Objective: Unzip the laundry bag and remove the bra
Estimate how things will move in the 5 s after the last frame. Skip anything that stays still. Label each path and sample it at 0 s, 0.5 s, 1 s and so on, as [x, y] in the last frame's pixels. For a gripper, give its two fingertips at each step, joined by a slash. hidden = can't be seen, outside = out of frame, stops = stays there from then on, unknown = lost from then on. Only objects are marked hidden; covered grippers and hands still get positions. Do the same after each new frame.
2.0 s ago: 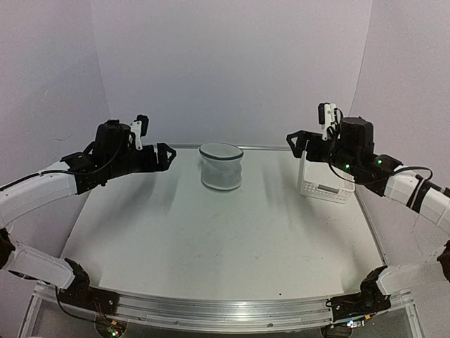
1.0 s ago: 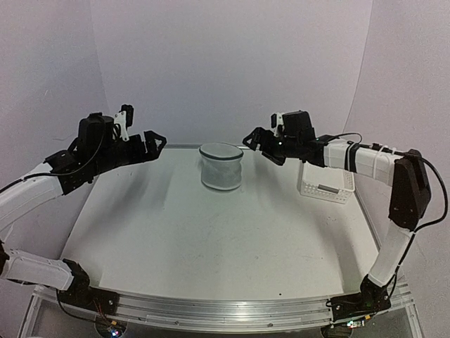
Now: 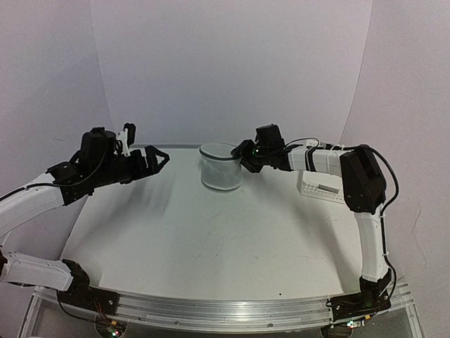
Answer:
white mesh laundry bag: [221, 166] [219, 173] [214, 187] [214, 192] [217, 195] [219, 198] [221, 205] [225, 213] [224, 222] [225, 229] [222, 235]
robot's left gripper: [146, 167]/[168, 158] [165, 185]/[182, 172] [175, 201]/[188, 184] [187, 216]/[193, 197] [197, 211]/[200, 196] [204, 200]/[204, 198] [207, 202]/[207, 201] [212, 210]/[212, 209] [206, 227]/[207, 226] [209, 230]/[209, 230] [204, 232]/[205, 232]
robot's right gripper: [232, 153]/[241, 163] [233, 167]/[234, 168] [221, 177]/[222, 177] [221, 178]/[221, 179] [224, 181]/[225, 182] [226, 185]/[226, 186] [232, 185]/[241, 193] [255, 184]/[274, 186] [241, 185]/[257, 179] [222, 186]/[232, 180] [224, 217]/[227, 210]

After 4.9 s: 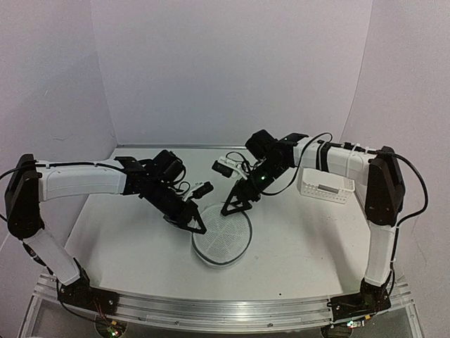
white mesh laundry bag: [222, 234] [222, 237] [223, 233] [227, 200] [218, 183] [209, 179] [204, 176] [206, 182] [216, 189] [223, 199] [228, 211]
robot's left gripper: [204, 232]/[205, 232] [204, 234]/[205, 234] [196, 221]/[209, 226] [174, 190]/[192, 187] [180, 200]/[192, 187] [186, 188]/[191, 173] [191, 185]/[194, 175] [195, 183]/[195, 182] [208, 187]/[208, 186] [212, 198]/[212, 198] [218, 222]/[218, 222]
robot's right gripper: [223, 214]/[227, 206] [226, 220]/[226, 219] [231, 218]/[231, 217] [237, 187]/[238, 187] [234, 166]/[234, 166] [221, 164]/[221, 164] [216, 160]/[216, 161] [220, 170]/[222, 172] [244, 170]/[257, 177] [258, 173]/[275, 178] [236, 186]/[246, 187]

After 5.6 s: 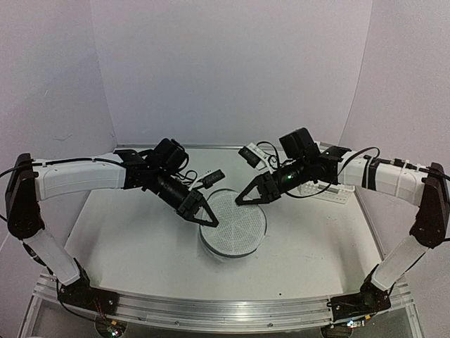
white mesh laundry bag: [233, 225] [236, 218] [235, 186] [225, 182] [215, 179] [209, 184] [206, 196] [204, 207] stops
robot's left gripper: [217, 224]/[217, 224] [210, 210]/[220, 213] [189, 184]/[204, 182] [195, 198]/[206, 185] [196, 190]/[199, 181] [194, 183]/[195, 182] [192, 195]/[193, 194] [193, 203]/[193, 202] stops
robot's right gripper: [237, 202]/[238, 202] [242, 198]/[243, 197] [246, 168]/[246, 168] [235, 154]/[235, 155] [226, 158]/[226, 158] [225, 163]/[226, 164] [229, 195]/[238, 197] [227, 208]/[236, 203] [223, 226]/[230, 216] [222, 222]/[229, 214] [219, 220]/[224, 214]

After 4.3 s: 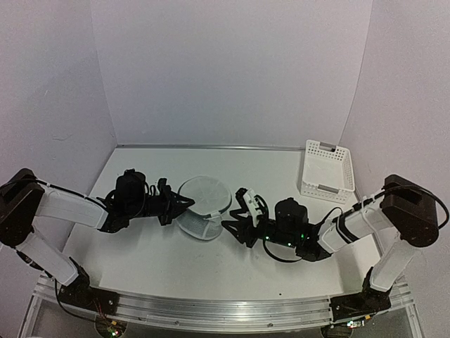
white mesh laundry bag: [204, 208] [204, 208] [204, 208] [206, 209] [218, 207] [232, 206] [239, 212] [232, 214] stops
robot's left gripper: [193, 203]/[193, 202] [193, 203]/[193, 202] [193, 203]/[193, 202] [194, 204]/[194, 203] [206, 202]/[206, 201] [220, 198]/[220, 198] [220, 199]/[223, 197] [196, 193]/[208, 186] [184, 208]/[196, 197] [194, 214]/[204, 200] [209, 211]/[213, 206]
robot's right gripper: [222, 223]/[231, 214] [220, 221]/[226, 214] [220, 217]/[222, 216] [225, 215]/[225, 215] [248, 211]/[249, 211] [266, 212]/[267, 212] [269, 219]/[270, 219] [249, 225]/[249, 224] [224, 218]/[224, 218] [215, 223]/[215, 222] [221, 229]/[221, 229]

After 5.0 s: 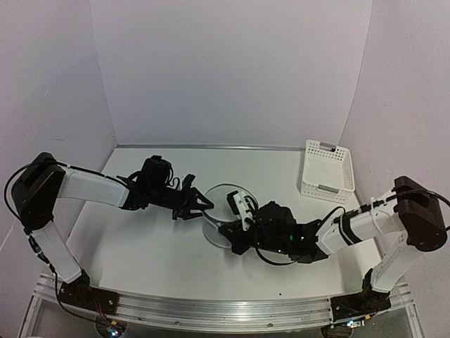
white mesh laundry bag: [229, 215] [228, 214] [228, 211] [228, 208] [220, 207] [212, 206] [211, 205] [213, 206] [214, 209] [215, 207] [221, 199]
robot's left gripper: [208, 212]/[213, 206] [211, 209]/[212, 208] [212, 208]/[212, 207] [210, 203]/[211, 202] [201, 186]/[207, 183] [175, 184]/[191, 177] [174, 208]/[186, 196] [192, 211]/[202, 200] [202, 206]/[203, 206] [207, 202]/[207, 201] [210, 193]/[210, 193]
robot's right gripper: [220, 229]/[221, 229] [235, 228]/[236, 227] [260, 220]/[260, 220] [260, 219]/[261, 219] [239, 226]/[240, 225] [217, 217]/[218, 217] [207, 218]/[207, 218] [208, 222]/[208, 222] [216, 223]/[217, 223] [238, 221]/[239, 221] [254, 210]/[254, 209]

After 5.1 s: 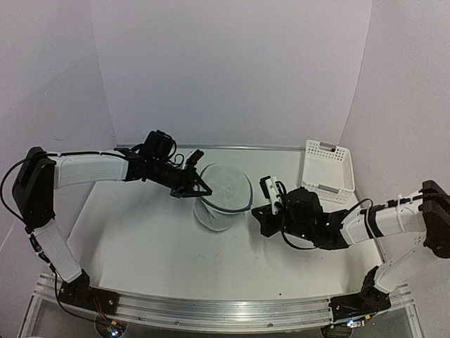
white mesh laundry bag: [223, 196] [221, 204] [214, 202] [215, 205] [214, 207] [213, 209] [213, 211] [215, 212] [216, 210] [219, 206] [210, 204]
robot's left gripper: [210, 193]/[210, 193] [202, 188]/[209, 185] [176, 182]/[192, 174] [176, 214]/[187, 199] [188, 209]/[196, 196] [197, 203]/[198, 203] [197, 203]/[198, 202] [199, 202]/[200, 202] [203, 197]/[203, 196] [208, 184]/[210, 183] [190, 183]/[202, 179]
robot's right gripper: [253, 211]/[254, 211] [238, 223]/[238, 223] [217, 215]/[217, 214] [202, 217]/[202, 217] [198, 221]/[198, 221] [202, 228]/[203, 228] [222, 230]/[222, 230] [239, 227]/[239, 227] [249, 222]/[249, 222] [236, 228]/[236, 228] [212, 219]/[212, 219]

